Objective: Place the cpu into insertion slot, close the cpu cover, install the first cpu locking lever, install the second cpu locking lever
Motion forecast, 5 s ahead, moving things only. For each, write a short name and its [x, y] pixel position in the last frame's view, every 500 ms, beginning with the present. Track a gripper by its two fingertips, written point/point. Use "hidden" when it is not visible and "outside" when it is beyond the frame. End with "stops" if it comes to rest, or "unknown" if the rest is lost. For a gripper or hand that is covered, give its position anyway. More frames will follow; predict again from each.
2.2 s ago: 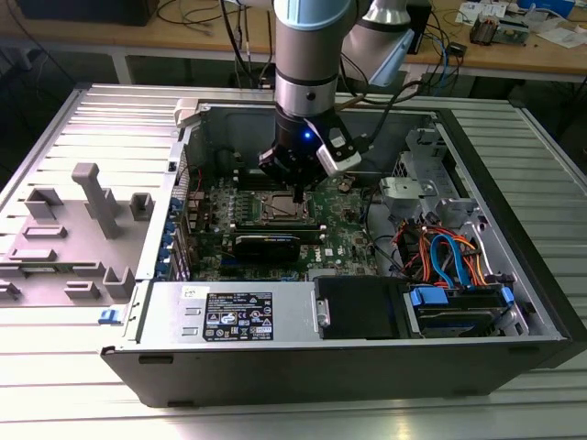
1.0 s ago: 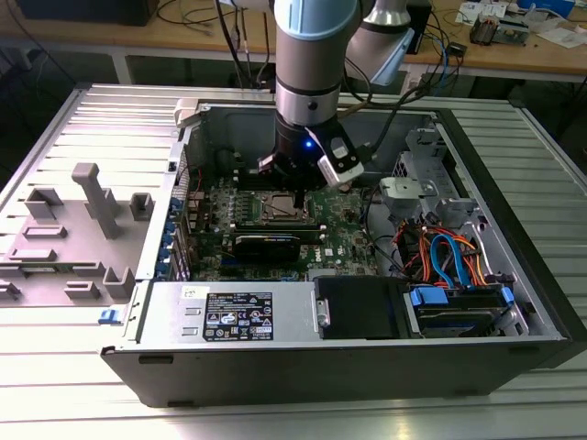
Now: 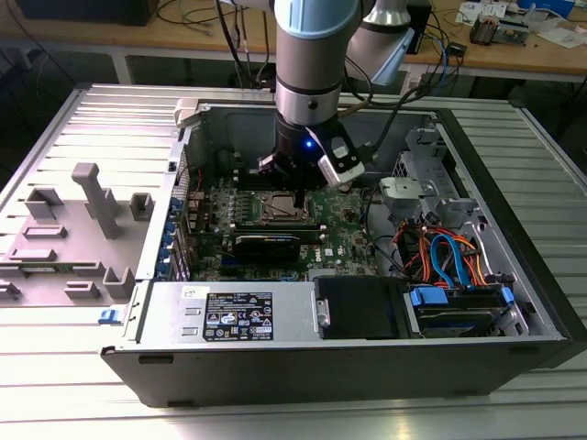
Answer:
gripper: [299, 205]/[298, 205] [299, 208]/[299, 208] [299, 209]/[299, 209] [299, 210]/[299, 210] [299, 210]/[299, 210] [297, 209]/[296, 209] [292, 211]/[292, 212] [290, 212]/[290, 212] [290, 212]/[289, 212] [286, 212]/[285, 212] [281, 211]/[280, 211]

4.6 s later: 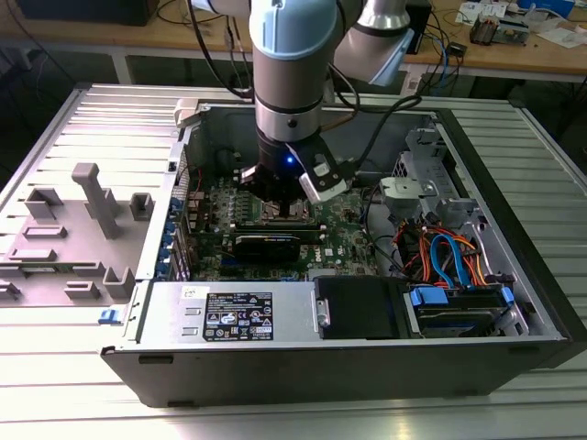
gripper: [284, 212]/[284, 212] [280, 211]/[280, 212] [278, 214]/[277, 214] [275, 215]/[274, 215] [272, 216]/[271, 216] [268, 215]/[268, 215] stops

